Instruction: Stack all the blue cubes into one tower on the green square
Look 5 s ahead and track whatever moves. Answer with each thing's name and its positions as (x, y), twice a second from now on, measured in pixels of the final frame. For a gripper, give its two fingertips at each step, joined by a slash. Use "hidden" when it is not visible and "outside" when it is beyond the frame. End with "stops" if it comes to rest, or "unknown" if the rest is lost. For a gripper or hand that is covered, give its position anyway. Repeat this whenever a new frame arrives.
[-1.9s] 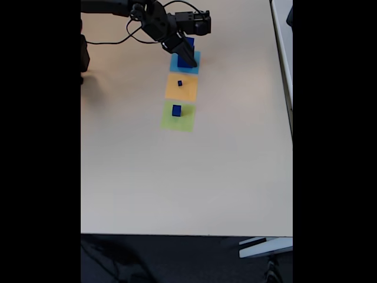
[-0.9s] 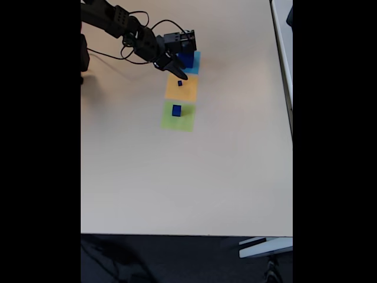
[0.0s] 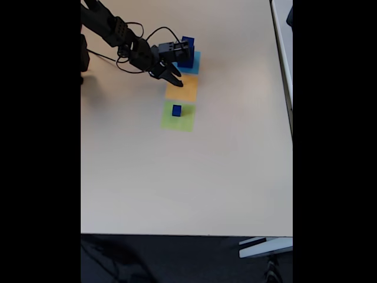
tiny blue cube: (180, 83) (180, 83) hidden hidden hidden hidden hidden hidden hidden (177, 106) (177, 107)
gripper: (182, 78)/(184, 85) (181, 81)/(182, 88) (181, 82)/(181, 83) (180, 81)/(180, 82) (182, 85)/(182, 87) (180, 96)/(179, 97) (184, 103)/(184, 104) (181, 103)/(180, 105) (180, 104)/(180, 105) (180, 105)/(179, 106) (178, 107)/(178, 108)

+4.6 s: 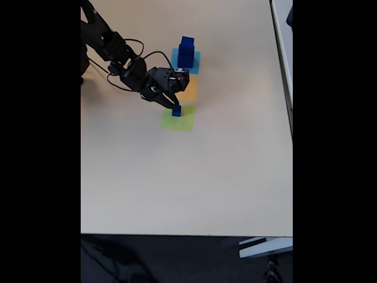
gripper: (179, 105)/(179, 107) (178, 107)/(178, 108) (178, 107)/(178, 108) (178, 107)/(178, 108) (178, 107)/(178, 108) (178, 107)/(178, 109) (178, 107)/(178, 109) (178, 107)/(178, 109) (178, 107)/(178, 111) (180, 106)/(178, 112) (188, 98)/(187, 103)

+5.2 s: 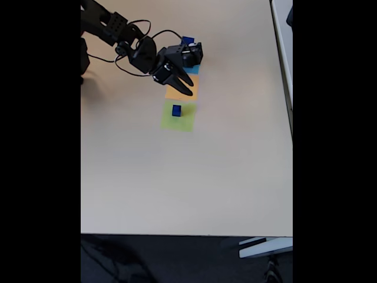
medium blue cube: (187, 45) (187, 45) (187, 45) (187, 45) (187, 45) (187, 45) (187, 45) (186, 46) (185, 49) (184, 57) (184, 64)
gripper: (195, 87)/(194, 94) (206, 51)/(207, 63) (208, 25)/(209, 39) (203, 22)/(203, 40) (197, 27)/(197, 47) (190, 37)/(188, 56) (190, 42)/(189, 53) (190, 44)/(190, 52) (187, 46)/(187, 55) (187, 55)/(187, 63) (187, 60)/(187, 69)

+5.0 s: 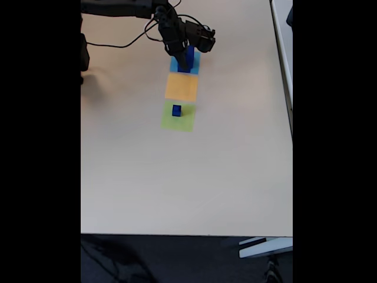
medium blue cube: (184, 64) (185, 73) (181, 78) (184, 79) (184, 79) (183, 80) (182, 82) stops
gripper: (187, 60)/(187, 69) (188, 69)/(187, 78) (183, 75)/(183, 83) (186, 76)/(185, 84) (187, 75)/(186, 83) (186, 77)/(185, 85) (185, 79)/(184, 87) (185, 79)/(184, 90) (184, 78)/(184, 90) (188, 73)/(188, 86) (191, 72)/(192, 89)

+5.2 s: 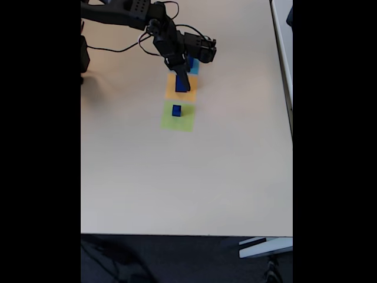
gripper: (190, 73)/(190, 90) (182, 87)/(181, 104) (183, 94)/(182, 108) (187, 98)/(187, 108) (181, 99)/(180, 110) (180, 100)/(178, 111) (179, 103)/(177, 113) (180, 104)/(178, 114) (180, 105)/(178, 114) (179, 105)/(178, 108) (179, 104)/(179, 106)

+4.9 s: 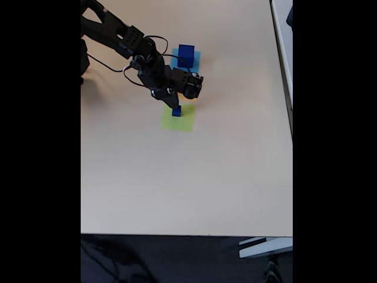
gripper: (179, 105)/(179, 106) (176, 102)/(176, 104) (186, 81)/(186, 83) (200, 44)/(200, 45) (198, 35)/(198, 37) (193, 44)/(193, 45) (192, 48)/(192, 49) (190, 50)/(190, 51) (190, 50)/(190, 51) (190, 50)/(190, 51) (193, 48)/(193, 49)

